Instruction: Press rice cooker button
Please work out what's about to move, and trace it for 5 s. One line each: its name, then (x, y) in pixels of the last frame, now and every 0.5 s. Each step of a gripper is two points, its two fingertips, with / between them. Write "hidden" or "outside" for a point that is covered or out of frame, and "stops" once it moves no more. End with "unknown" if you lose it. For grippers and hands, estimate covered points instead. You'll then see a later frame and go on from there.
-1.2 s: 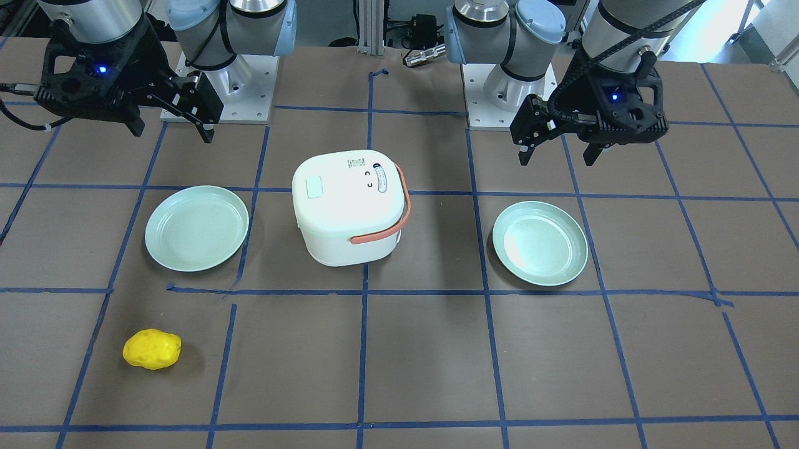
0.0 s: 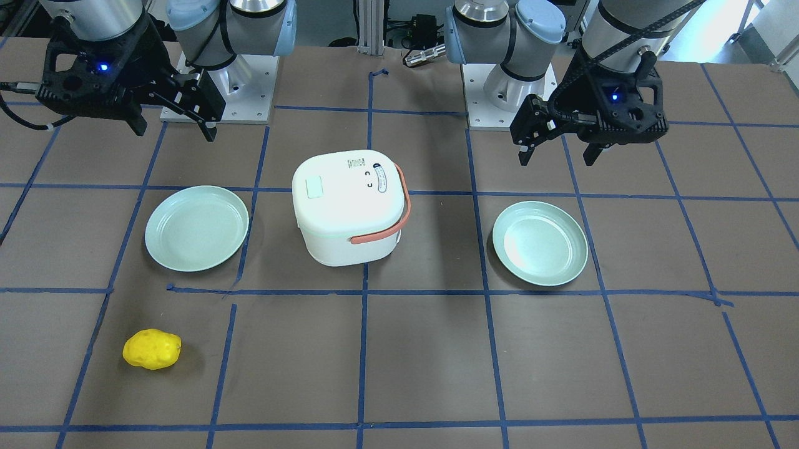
robot's right gripper: (204, 152)/(138, 147) (206, 152)/(140, 146) (216, 154)/(156, 148) (261, 162)/(251, 162) (289, 175)/(289, 175) (296, 189)/(296, 189) (311, 190)/(311, 190) (313, 189)/(312, 189) (313, 191)/(313, 191) (312, 192)/(312, 192) (311, 181)/(308, 181)

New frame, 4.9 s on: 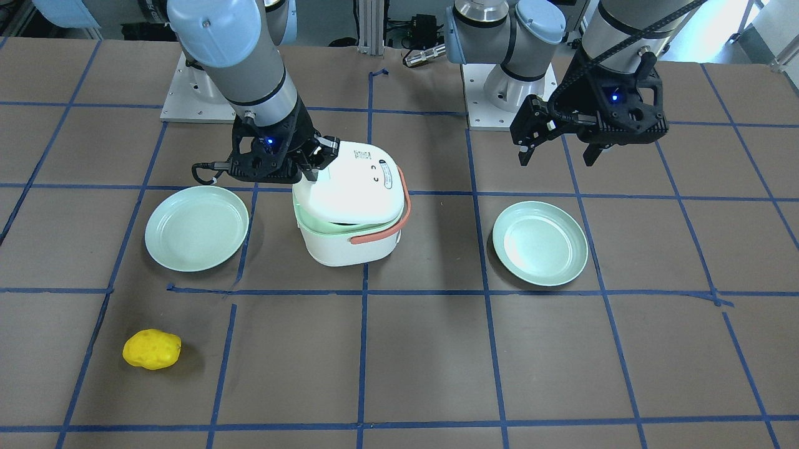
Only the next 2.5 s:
white rice cooker lid: (351, 183) (367, 171) (384, 158) (396, 150) stops
robot's right gripper: (311, 186)/(311, 186) (310, 153)/(264, 150) (254, 154)/(189, 144) (212, 160)/(144, 152) (182, 160)/(112, 154) (180, 159)/(111, 153)

